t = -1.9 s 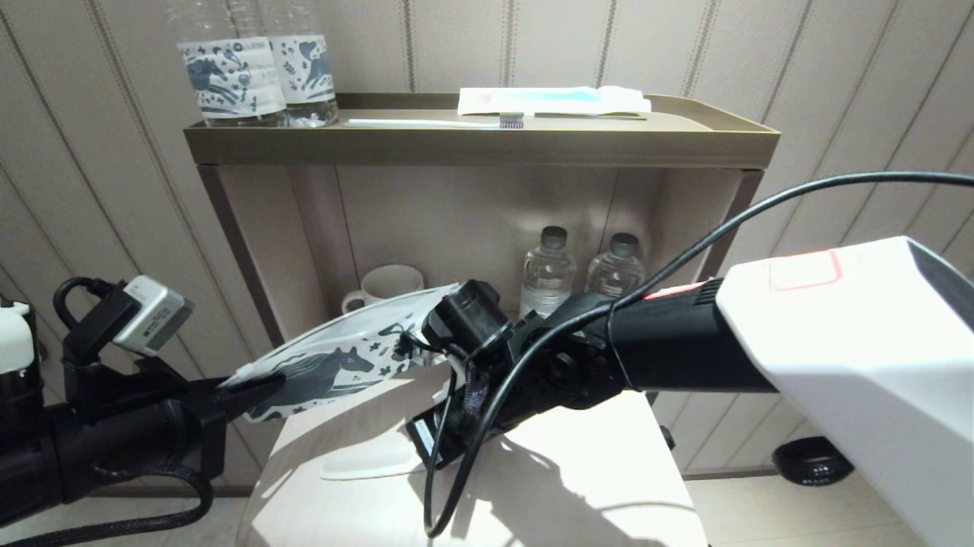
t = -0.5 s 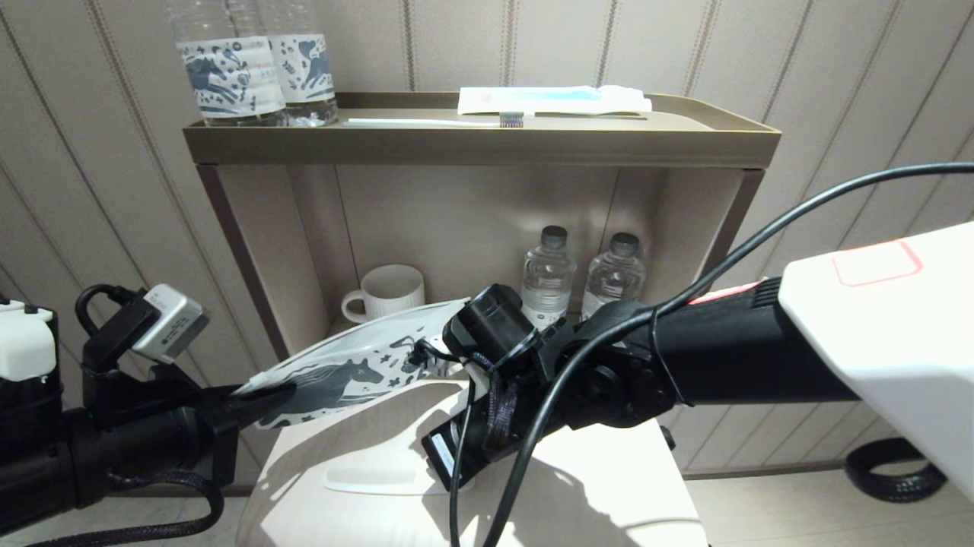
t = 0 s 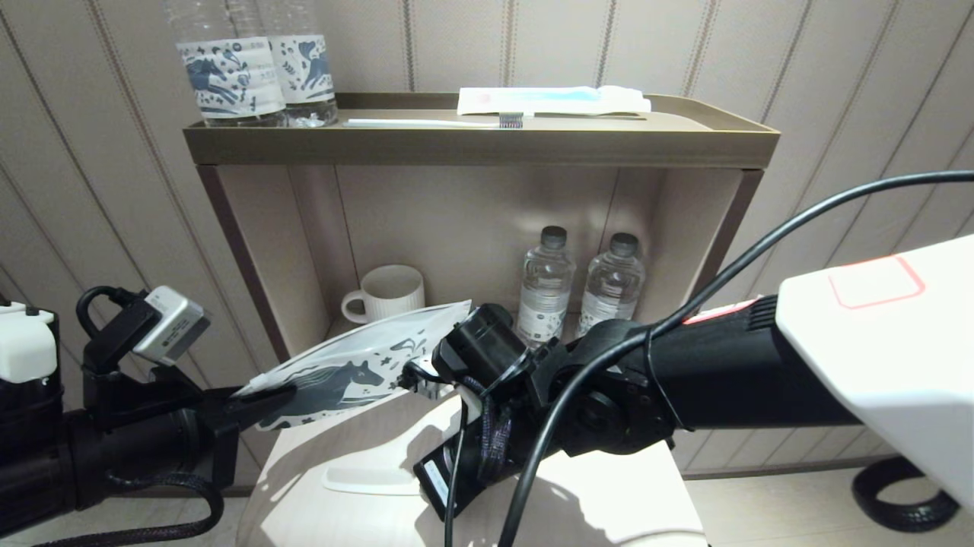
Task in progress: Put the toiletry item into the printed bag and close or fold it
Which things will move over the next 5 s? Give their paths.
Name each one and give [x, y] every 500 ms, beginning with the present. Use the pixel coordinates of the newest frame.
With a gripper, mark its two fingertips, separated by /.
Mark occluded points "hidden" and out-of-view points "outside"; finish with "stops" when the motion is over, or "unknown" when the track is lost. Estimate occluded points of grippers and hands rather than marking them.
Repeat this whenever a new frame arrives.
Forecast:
robot's right gripper: [429, 492]/[431, 490] [431, 495]/[433, 493] [417, 490]/[420, 488] [405, 488]/[408, 486] [404, 483]/[406, 481] [415, 481]/[417, 479] [446, 480]/[448, 479] [430, 471]/[432, 469] [414, 465]/[416, 464] [426, 478]/[428, 476] [461, 472]/[463, 470]

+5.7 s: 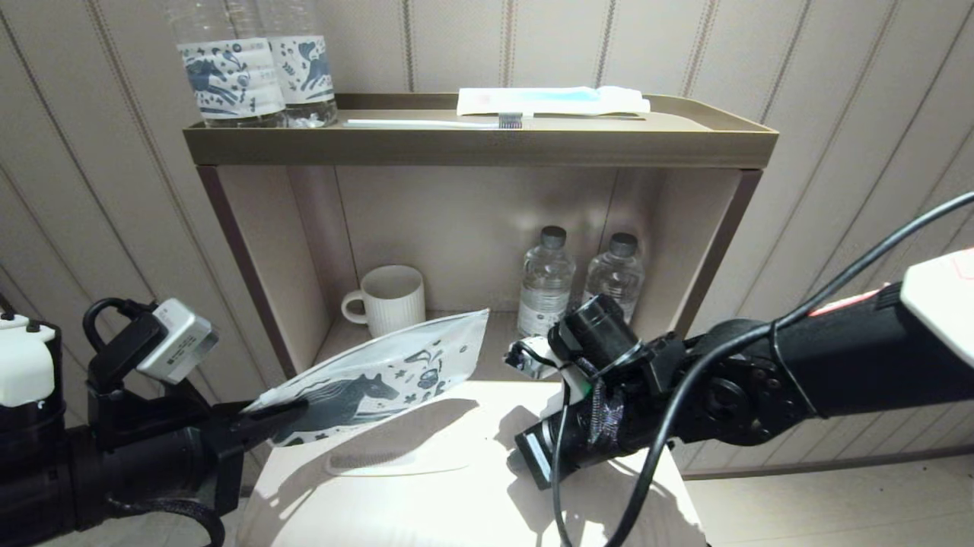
white comb: [400, 462] [400, 462] [400, 462] [400, 462] [399, 466] [399, 470] [399, 471] [399, 473] [398, 473] [395, 475] [387, 486]
robot's left gripper: [307, 408]/[308, 409] [312, 414]/[313, 415] [311, 412]/[313, 413] [313, 415]/[314, 416] [316, 419]/[317, 420] stops
robot's right gripper: [522, 473]/[524, 471] [517, 440]/[518, 439] [444, 446]/[447, 444] [433, 457]/[435, 456] [434, 463]/[436, 461] [444, 478]/[446, 476] [487, 467]/[489, 465] [459, 450]/[460, 449] [423, 459]/[425, 457] [404, 465]/[406, 463] [400, 472]/[403, 470]

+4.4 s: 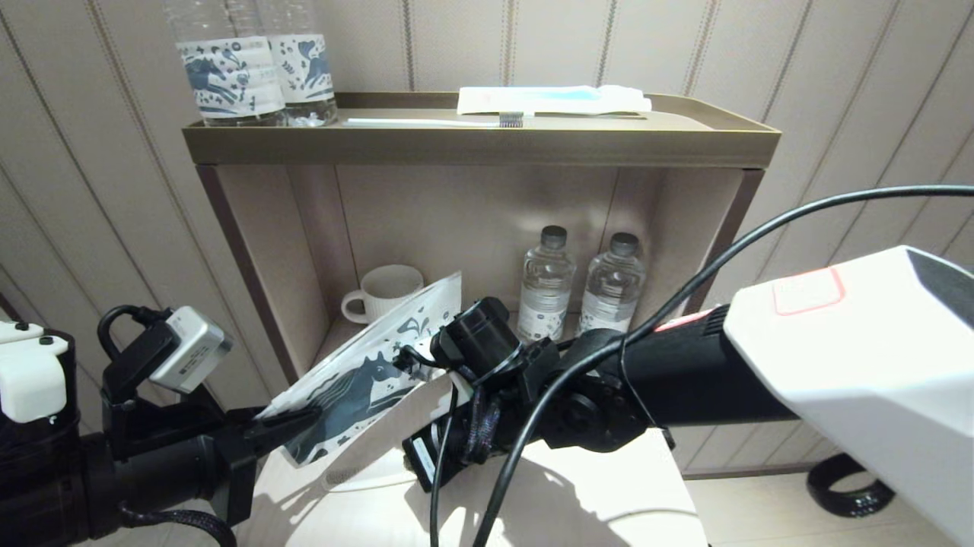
white pouch with blue horse print: [370, 372] [366, 374] [369, 376] [381, 381] [386, 385] [390, 390] [394, 395] [401, 403] stops
white comb: [397, 473] [388, 484] [383, 501] [382, 512] stops
robot's left gripper: [322, 415]/[323, 417] [322, 416]/[323, 418] [324, 420]/[325, 421] [324, 420]/[325, 421] [325, 420]/[326, 421] [327, 424]/[328, 426] [329, 428]/[330, 429] [333, 435]/[334, 437] stops
robot's right gripper: [408, 462]/[411, 461] [399, 470]/[402, 469] [402, 464]/[404, 463] [412, 425]/[415, 424] [462, 490]/[464, 488] [456, 519]/[459, 518] outside outside outside outside outside

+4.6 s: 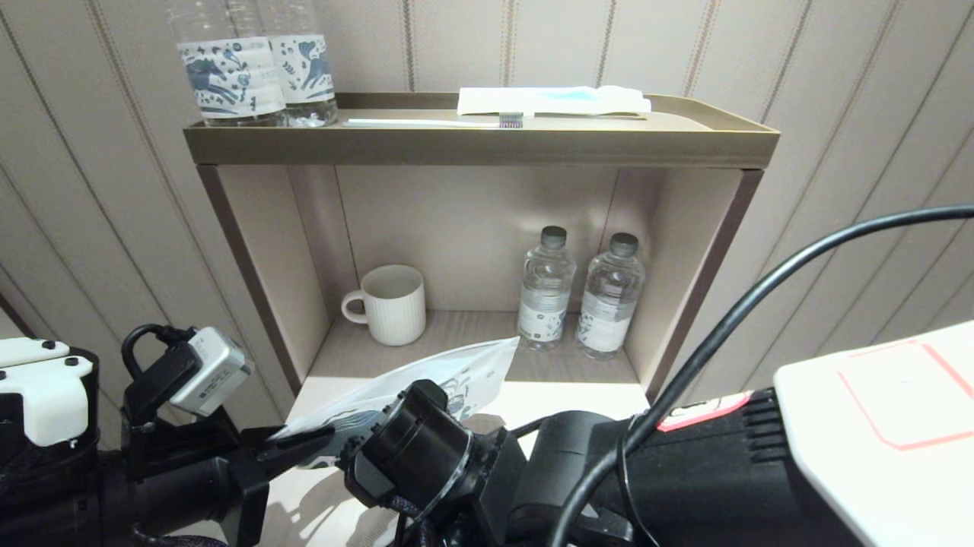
white pouch with blue horse print: [400, 406] [401, 408] [402, 408] [403, 409] [400, 406] [393, 399] [388, 394] [388, 386] [388, 378] stops

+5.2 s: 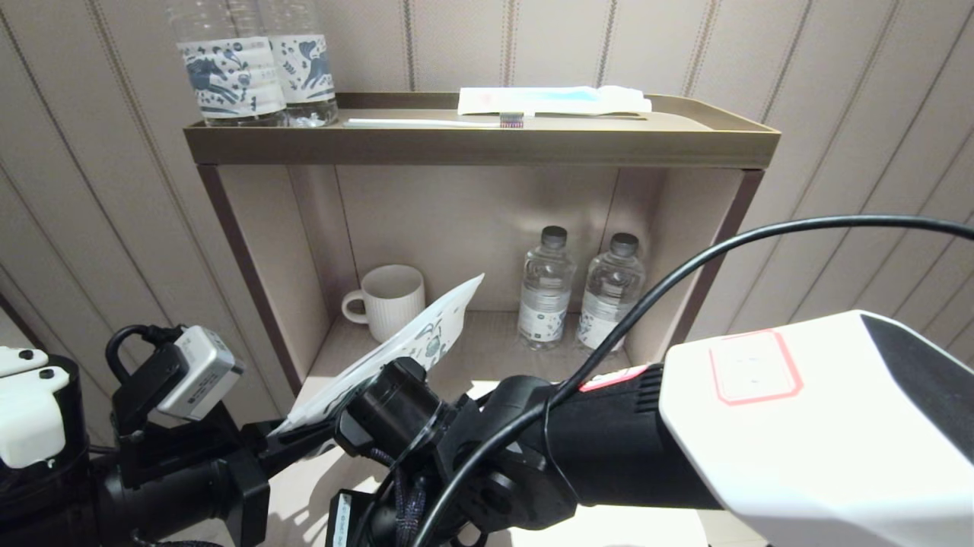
white pouch with blue horse print: [385, 371] [384, 371] [399, 391] [423, 390] [444, 391] [464, 415] [478, 444] [492, 472] [508, 453] [514, 468] [511, 474]
white comb: hidden hidden [508, 407] [612, 428] [689, 416] [689, 383] [627, 367] [566, 351] [533, 334] [524, 345] [525, 369]
robot's left gripper: [339, 427]/[341, 429] [340, 429]/[341, 430] [341, 430]/[342, 431] [352, 427]/[353, 429] [374, 412]/[376, 414] [394, 421]/[395, 423] [419, 450]/[420, 452] [420, 489]/[420, 492] [439, 455]/[440, 457] [441, 461]/[441, 463] [442, 463]/[443, 466]
robot's right gripper: outside [360, 545]/[364, 545] [477, 518]/[482, 518] outside [708, 520]/[711, 517] [738, 471]/[741, 467] [719, 458]/[719, 452] [595, 438]/[597, 433] [555, 431]/[556, 426] [549, 442]/[550, 437] [548, 456]/[549, 452]

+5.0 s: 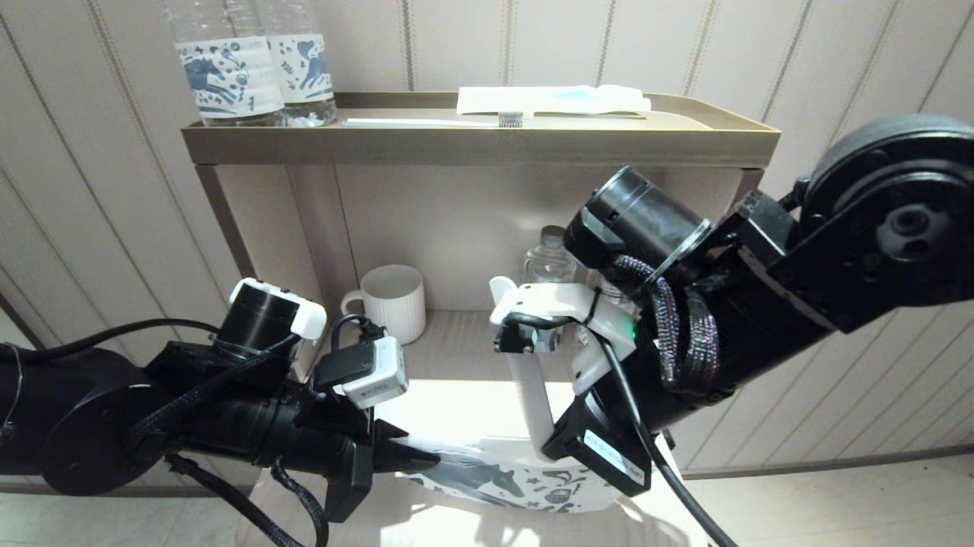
white pouch with blue horse print: [511, 474] [513, 470] [515, 466] [520, 463] [522, 462] [518, 456] [515, 451] [516, 441] [522, 433] [539, 428] [546, 423]
white comb: [525, 369] [535, 381] [544, 393] [562, 402] [577, 407] [569, 409] [554, 426] hidden hidden hidden hidden
robot's left gripper: [442, 463]/[443, 466] [444, 460]/[444, 462] [446, 451]/[446, 453] [448, 439]/[448, 441] [447, 437]/[448, 439] [448, 425]/[448, 427] [445, 421]/[445, 423] [445, 421]/[445, 423] [447, 419]/[448, 421] [457, 394]/[458, 395] [463, 400]/[464, 402]
robot's right gripper: [548, 456]/[549, 452] [548, 467]/[550, 462] [565, 478]/[566, 473] [589, 485]/[590, 481] [604, 493]/[605, 489] [598, 493]/[599, 488] [601, 513]/[605, 482] [593, 538]/[605, 456] [593, 498]/[613, 406] [520, 418]/[555, 341] [476, 358]/[504, 323]

